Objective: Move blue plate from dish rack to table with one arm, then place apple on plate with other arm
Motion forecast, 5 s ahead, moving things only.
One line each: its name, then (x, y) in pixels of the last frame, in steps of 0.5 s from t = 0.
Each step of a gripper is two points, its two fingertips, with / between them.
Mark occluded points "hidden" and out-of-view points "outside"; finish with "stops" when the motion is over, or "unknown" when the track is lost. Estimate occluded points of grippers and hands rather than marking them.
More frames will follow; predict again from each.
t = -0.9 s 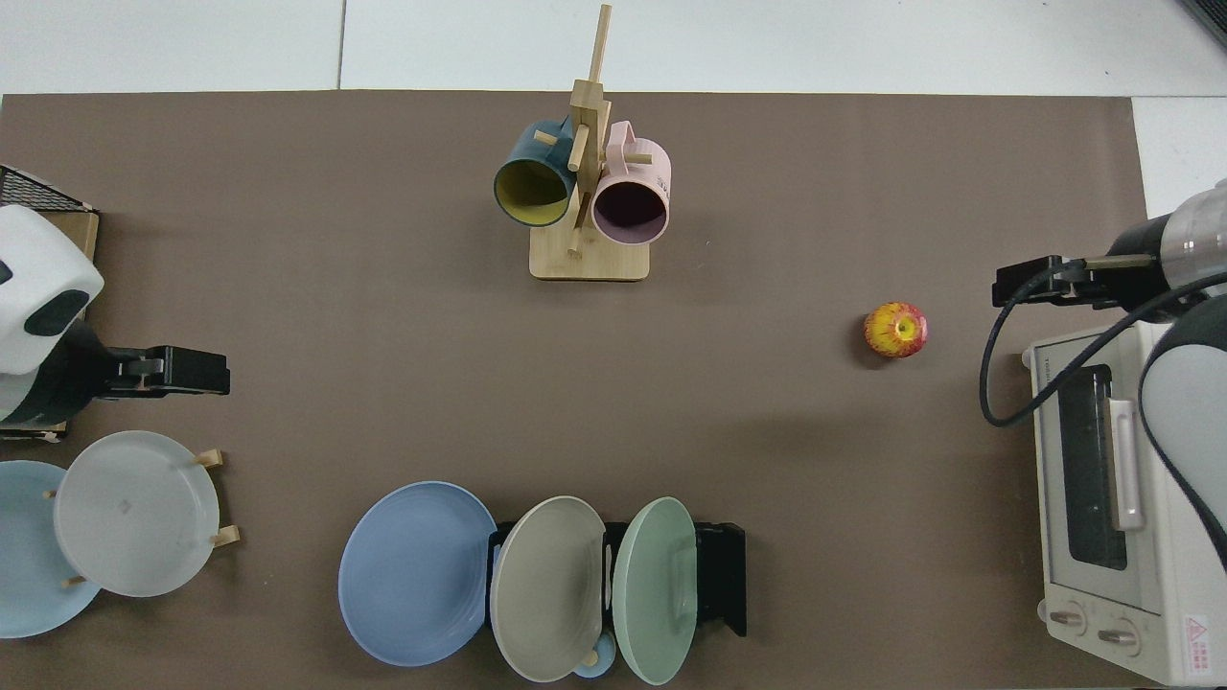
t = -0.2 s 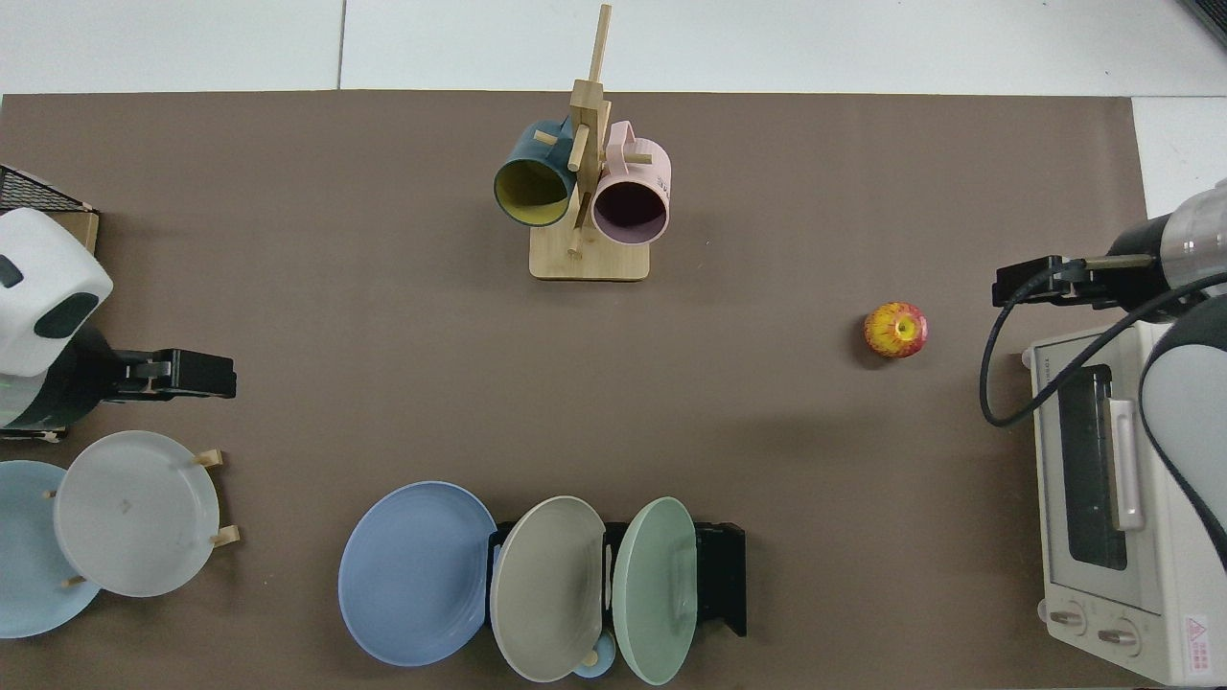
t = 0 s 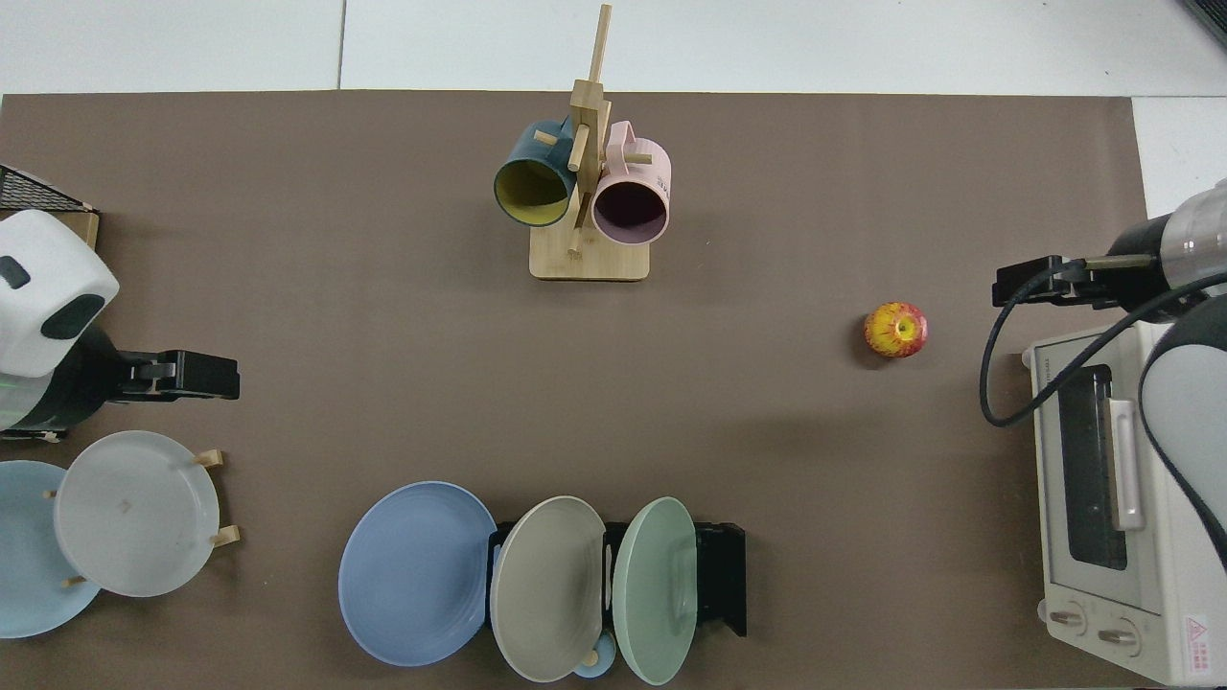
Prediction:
blue plate: (416, 573) (416, 573) (416, 573) (416, 573) (420, 573) (424, 582) (405, 570) (381, 549) (389, 391) (531, 354) (583, 370)
red and yellow apple: (895, 330) (895, 330) (895, 330) (895, 330) (895, 330) (895, 330) (895, 330) hidden (918, 309) (937, 293) (934, 294)
left gripper: (238, 370)/(238, 389) (240, 372)/(240, 391) (400, 512)/(400, 532) (399, 548)/(403, 569) (399, 562)/(408, 581) (399, 563)/(406, 575) (377, 556)/(384, 568) (338, 543)/(343, 555) (330, 396)/(334, 406) (485, 355)/(489, 365) (544, 369)/(548, 379)
right gripper: (997, 274)/(995, 299) (1020, 270)/(1016, 297) (1014, 270)/(1012, 297) (993, 274)/(992, 300) (901, 288)/(901, 341) (894, 299)/(894, 354) (893, 305)/(893, 353) (893, 305)/(893, 353) (915, 285)/(915, 335) (933, 268)/(933, 318) (931, 269)/(931, 318)

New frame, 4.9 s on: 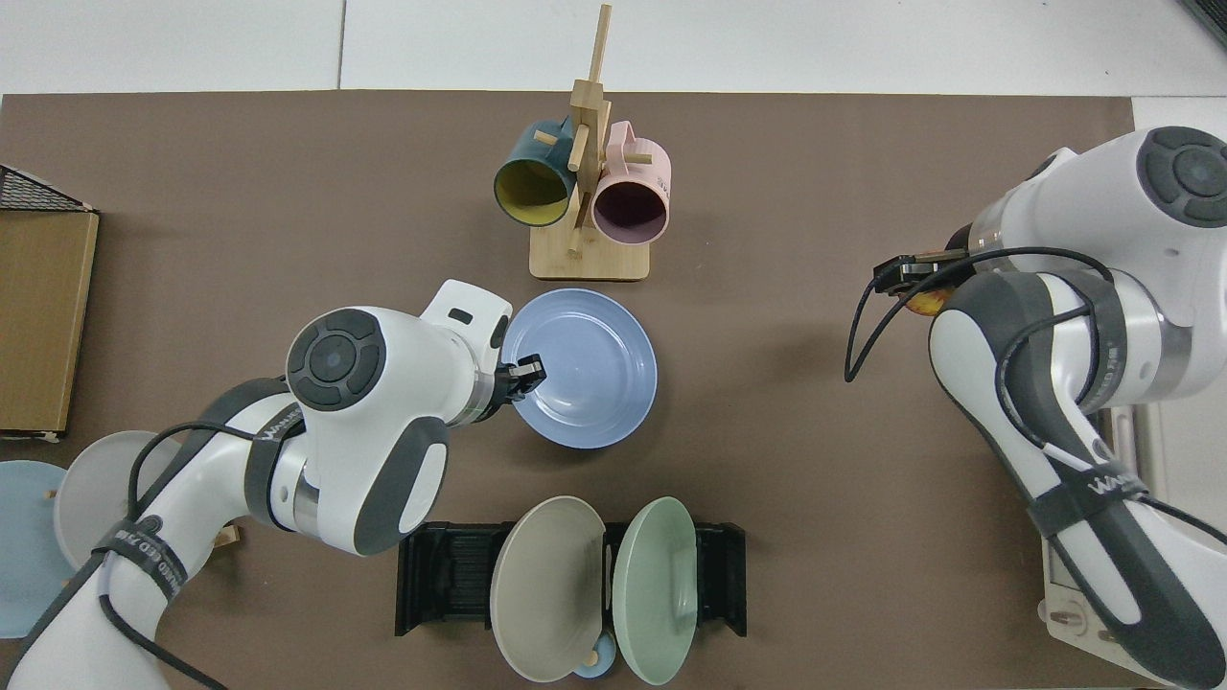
blue plate: (579, 368) (600, 380) stops
red and yellow apple: (936, 293) (929, 295) (871, 303) hidden hidden hidden (594, 385) stops
left gripper: (539, 366)/(543, 376) (568, 383)/(572, 394) (477, 351)/(481, 367) (335, 354)/(336, 375) (244, 361)/(244, 384) (234, 360)/(234, 383) stops
right gripper: (932, 268)/(932, 318) (925, 270)/(925, 320) (869, 278)/(869, 328) (733, 318)/(733, 368) (627, 350)/(627, 400) (598, 357)/(598, 408) (596, 344)/(596, 400) (684, 282)/(684, 327) (853, 232)/(853, 256) (969, 266)/(969, 289) (980, 286)/(976, 310)

